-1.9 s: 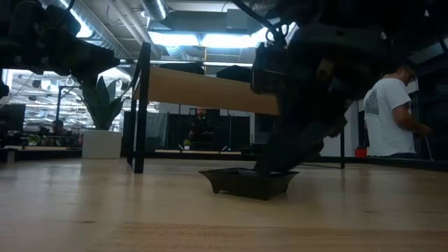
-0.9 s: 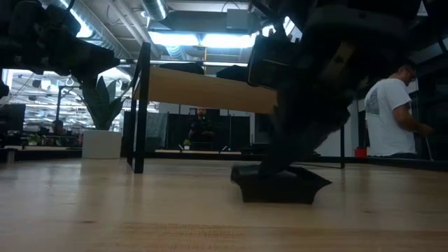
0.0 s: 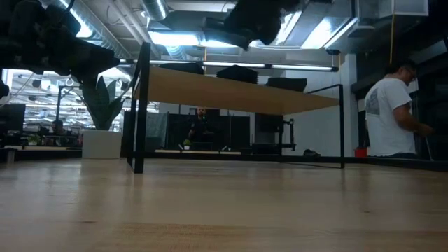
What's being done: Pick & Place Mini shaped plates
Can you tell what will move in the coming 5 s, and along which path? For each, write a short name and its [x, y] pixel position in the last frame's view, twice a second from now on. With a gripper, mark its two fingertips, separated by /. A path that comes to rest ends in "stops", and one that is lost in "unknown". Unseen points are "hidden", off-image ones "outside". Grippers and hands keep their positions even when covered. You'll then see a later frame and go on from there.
small black plate: [228, 33] [220, 34] [230, 59] [239, 69] stops
robot's right gripper: [226, 34]/[226, 34] [226, 33]/[226, 33] [238, 57]/[238, 57] [242, 68]/[243, 68] [241, 64]/[245, 68] [245, 51]/[245, 54] [254, 54]/[250, 51] [256, 58]/[251, 53] [252, 73]/[247, 68] [250, 75]/[246, 72] [246, 72]/[246, 71]

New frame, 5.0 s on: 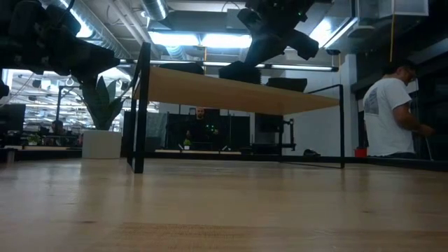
small black plate: [239, 69] [232, 57] [239, 61] [242, 64] [241, 67] stops
robot's right gripper: [246, 72]/[246, 71] [242, 58]/[241, 58] [249, 62]/[248, 62] [251, 63]/[249, 62] [253, 67]/[248, 64] [250, 67]/[249, 66] [253, 44]/[251, 44] [290, 25]/[289, 26] [337, 46]/[335, 47] [348, 54]/[346, 54] [393, 49]/[390, 50]

